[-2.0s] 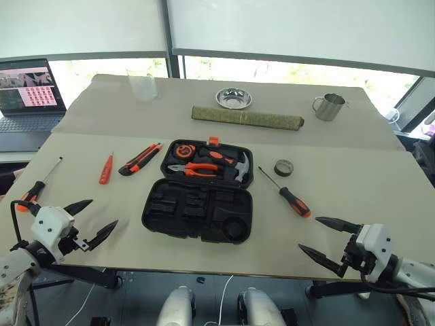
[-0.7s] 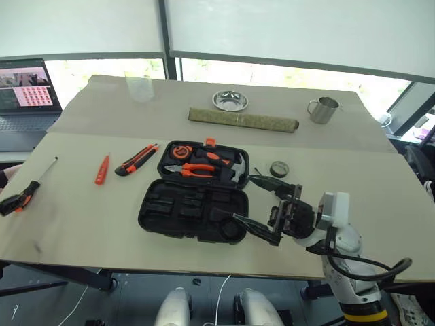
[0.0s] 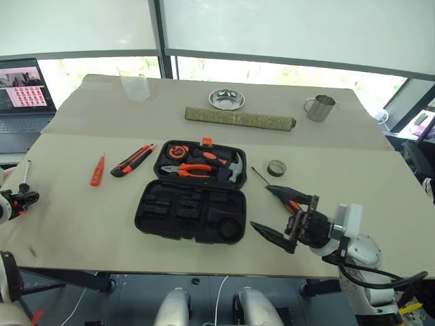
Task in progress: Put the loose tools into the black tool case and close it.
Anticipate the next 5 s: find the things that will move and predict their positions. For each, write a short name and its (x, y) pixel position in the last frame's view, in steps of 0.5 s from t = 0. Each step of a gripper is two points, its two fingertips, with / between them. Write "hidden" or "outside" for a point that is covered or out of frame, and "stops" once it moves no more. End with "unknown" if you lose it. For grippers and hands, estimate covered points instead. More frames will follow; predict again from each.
black and orange screwdriver: (23, 192) (38, 166) (175, 175) (192, 190) (186, 189) (187, 189) (189, 189) stops
orange voltage tester pen: (98, 171) (101, 170) (101, 170) hidden hidden hidden (107, 169) stops
orange and black utility knife: (133, 160) (135, 160) (135, 160) (135, 160) (136, 160) stops
left gripper: (22, 194)/(38, 196) (29, 178)/(43, 177) (167, 173)/(165, 181) (184, 185)/(181, 192) (178, 185)/(175, 192) (185, 179)/(183, 188) (193, 181)/(191, 187) (198, 184)/(195, 190) (154, 185)/(158, 208) (148, 178)/(155, 208) (155, 177)/(162, 209)
right gripper: (265, 187)/(249, 221) (275, 183)/(258, 218) (305, 184)/(288, 219) (304, 191)/(285, 226) (302, 188)/(283, 223) (295, 187)/(277, 222) (294, 191)/(276, 225) (301, 186)/(280, 215) (332, 214)/(308, 233) (306, 195)/(287, 209) (299, 197)/(289, 204)

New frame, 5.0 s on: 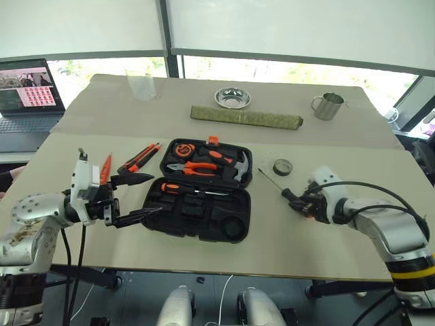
black and orange screwdriver: (190, 190) (179, 192) (185, 190) (184, 190) (183, 190) (181, 191) (181, 191) (181, 191) (181, 191) (181, 191) (177, 192)
black and orange screwdriver: (289, 196) (258, 168) (203, 199) (201, 199) (205, 199) (206, 202) (207, 202) (207, 202) (207, 202) (207, 202) (203, 203)
orange voltage tester pen: (105, 170) (92, 175) (97, 170) (97, 171) (96, 172) (94, 173) (94, 172) (95, 172) (95, 172) (95, 172) (90, 174)
orange and black utility knife: (139, 160) (126, 162) (132, 160) (132, 160) (131, 160) (128, 160) (129, 160) (130, 160) (129, 161) (129, 161) (124, 162)
black tape roll: (283, 167) (271, 164) (277, 164) (277, 164) hidden (273, 163) (274, 163) (274, 164) (274, 164) (273, 165) (270, 164)
black tool case: (199, 192) (188, 191) (194, 190) (193, 190) (192, 191) (190, 192) (190, 192) (190, 192) (190, 192) (190, 192) (186, 192)
left gripper: (155, 177)/(162, 209) (141, 179)/(154, 206) (127, 206)/(139, 234) (127, 208)/(140, 236) (127, 207)/(140, 235) (129, 206)/(143, 232) (133, 198)/(149, 224) (121, 196)/(140, 218) (79, 210)/(101, 220) (36, 223)/(63, 221) (75, 181)/(99, 178)
right gripper: (299, 197)/(289, 204) (264, 171)/(260, 183) (215, 196)/(211, 207) (215, 195)/(211, 206) (218, 192)/(215, 208) (217, 191)/(214, 215) (205, 191)/(204, 204) (211, 192)/(208, 201) (237, 182)/(231, 202) (264, 172)/(254, 203) (270, 163)/(256, 196)

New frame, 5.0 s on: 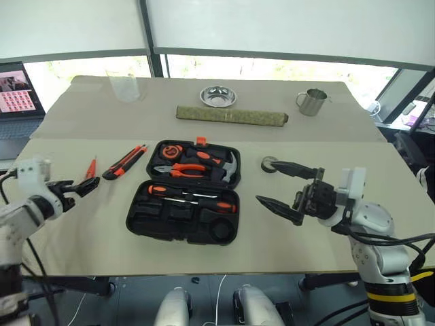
orange voltage tester pen: (90, 174) (92, 173) (89, 170) (151, 197) (166, 205) (169, 203) (169, 203) (169, 204) (169, 204) stops
left gripper: (75, 181)/(99, 178) (80, 181)/(103, 179) (83, 177)/(92, 177) (141, 194)/(140, 204) (156, 198)/(154, 210) (162, 193)/(162, 210) (168, 180)/(166, 208) (173, 198)/(171, 202) (175, 197)/(174, 202) (128, 180)/(137, 195) (98, 177)/(117, 188)
right gripper: (270, 163)/(256, 196) (262, 158)/(247, 191) (256, 159)/(243, 193) (260, 178)/(252, 215) (259, 191)/(252, 228) (257, 188)/(250, 224) (254, 187)/(247, 222) (252, 185)/(245, 221) (253, 184)/(245, 218) (263, 181)/(253, 213) (265, 177)/(253, 207)

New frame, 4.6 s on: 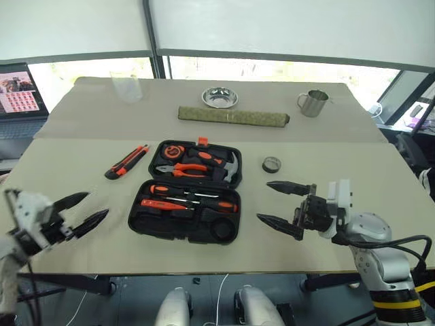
orange and black utility knife: (126, 162) (126, 162) (126, 162) (129, 166) (148, 188) (166, 210) (174, 221) (175, 223) stops
left gripper: (90, 193)/(109, 209) (100, 174)/(119, 182) (111, 159)/(128, 162) (121, 167)/(132, 173) (136, 183)/(142, 196) (152, 200)/(152, 220) (161, 202)/(159, 233) (168, 201)/(167, 228) (174, 209)/(174, 215) (182, 215)/(180, 220) (180, 217)/(179, 222)
right gripper: (266, 183)/(256, 215) (265, 175)/(252, 205) (264, 169)/(249, 198) (265, 175)/(250, 203) (267, 185)/(254, 217) (268, 195)/(259, 232) (268, 198)/(260, 235) (267, 195)/(259, 232) (266, 196)/(258, 231) stops

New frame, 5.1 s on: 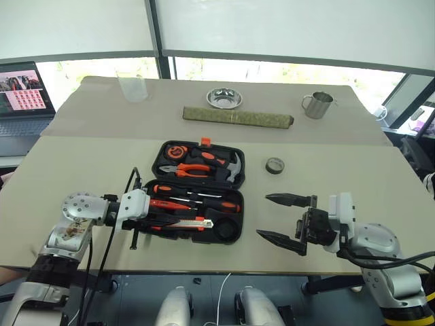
orange and black utility knife: (177, 223) (171, 223) (170, 223) (171, 224) (172, 225) (172, 225) (172, 225) (171, 225) (169, 228) stops
black tape roll: (275, 166) (271, 165) (271, 165) (273, 165) (273, 166) (272, 166) (272, 166) (271, 166) (270, 164) (271, 164) (254, 175)
left gripper: (180, 217)/(179, 222) (163, 217)/(161, 223) (161, 216)/(159, 223) (178, 218)/(176, 224) (190, 218)/(187, 228) (191, 217)/(189, 232) (160, 206)/(164, 225) (128, 194)/(139, 217) (128, 189)/(140, 214) (143, 191)/(153, 217) (145, 200)/(153, 231)
right gripper: (265, 196)/(256, 230) (263, 196)/(254, 230) (262, 196)/(253, 230) (262, 195)/(253, 229) (263, 195)/(253, 228) (264, 195)/(254, 228) (290, 192)/(275, 219) (316, 189)/(297, 211) (298, 166)/(283, 187) (272, 158)/(264, 173) (256, 176)/(251, 184)

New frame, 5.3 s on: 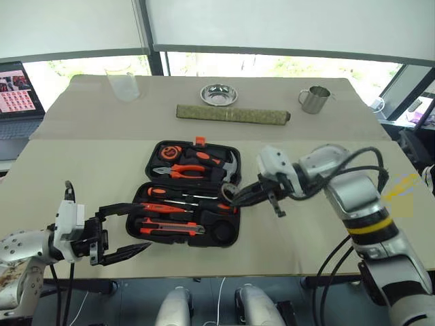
black and orange screwdriver: (177, 194) (178, 194) (179, 194) (180, 193) (181, 193) (189, 201) (188, 200) (188, 199) (188, 198) (189, 194) (191, 200)
black and orange screwdriver: (204, 205) (204, 205) (206, 204) (207, 204) (207, 204) (215, 211) (214, 210) (214, 208) (215, 206) (216, 201) (218, 205)
orange voltage tester pen: (162, 209) (163, 208) (164, 207) (165, 206) (167, 206) (175, 217) (173, 216) (174, 214) (174, 213) (176, 209) (181, 217)
orange and black utility knife: (170, 228) (170, 227) (171, 227) (172, 225) (173, 225) (184, 236) (182, 235) (183, 233) (184, 231) (186, 228) (192, 234)
black tape roll: (230, 193) (221, 227) (225, 228) (224, 231) (225, 231) (238, 237) (237, 236) (237, 232) (238, 229) (239, 223) (246, 226)
black tool case: (186, 194) (186, 194) (188, 194) (188, 194) (190, 194) (199, 200) (197, 200) (197, 197) (198, 194) (199, 185) (203, 204)
left gripper: (145, 206)/(152, 243) (149, 213)/(152, 250) (149, 213)/(152, 249) (115, 179)/(124, 187) (149, 174)/(152, 177) (154, 187)/(157, 191) (122, 173)/(143, 179) (133, 171)/(148, 177) (144, 170)/(152, 175) (150, 165)/(154, 170) (145, 188)/(149, 192)
right gripper: (232, 197)/(230, 205) (221, 230)/(221, 246) (219, 227)/(230, 257) (251, 189)/(249, 205) (239, 190)/(240, 194) (250, 199)/(251, 204) (266, 174)/(256, 194) (257, 172)/(250, 186) (248, 170)/(245, 179) (245, 162)/(244, 167) (256, 177)/(252, 182)

